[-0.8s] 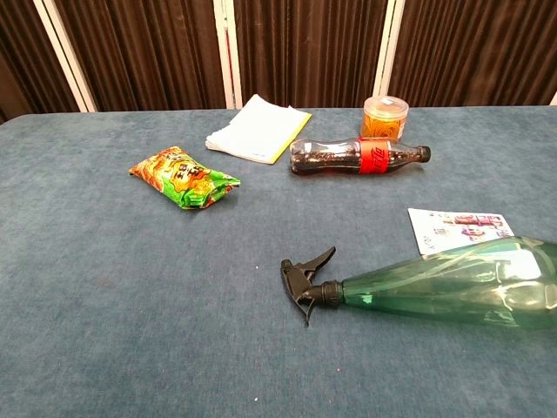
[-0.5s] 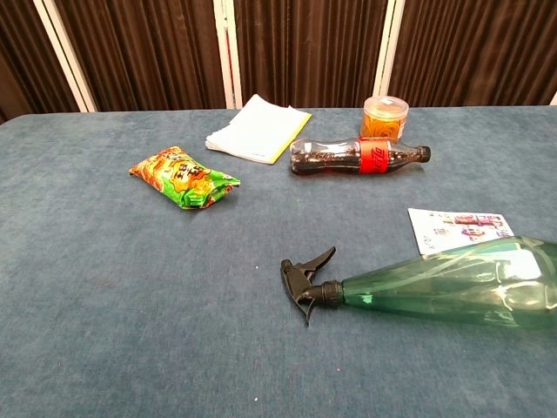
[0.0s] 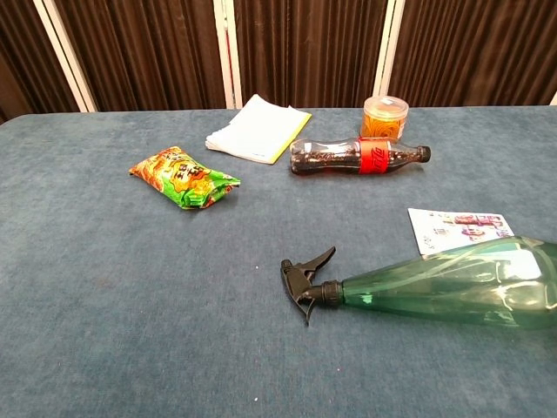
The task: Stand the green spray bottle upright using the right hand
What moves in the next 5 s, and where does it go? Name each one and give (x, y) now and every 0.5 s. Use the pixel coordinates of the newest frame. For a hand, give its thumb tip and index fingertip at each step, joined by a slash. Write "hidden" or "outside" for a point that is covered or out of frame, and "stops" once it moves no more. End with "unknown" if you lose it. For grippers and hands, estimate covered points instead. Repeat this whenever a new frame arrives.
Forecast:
green spray bottle: (453, 286) (453, 286) (453, 286) (456, 286) (462, 284) (448, 277) (449, 200) (466, 135) (461, 139) (447, 179) (440, 182)
right robot hand: outside outside (479, 340)/(392, 235) (458, 343)/(380, 261) (455, 317)/(399, 273) (440, 311)/(395, 260) (429, 253)/(406, 191) (440, 155)/(437, 98) (460, 112)/(456, 80) (426, 193)/(427, 146) (416, 203)/(417, 156)

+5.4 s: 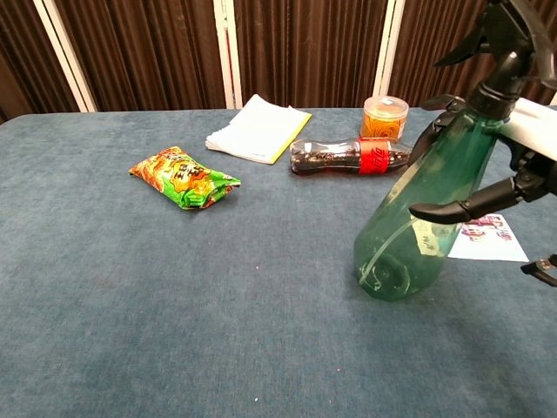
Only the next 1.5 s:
green spray bottle: (434, 185) (408, 177) (400, 170) (399, 170)
right robot hand: (409, 210)/(409, 164) (424, 245)/(409, 128) (434, 237)/(418, 119) outside

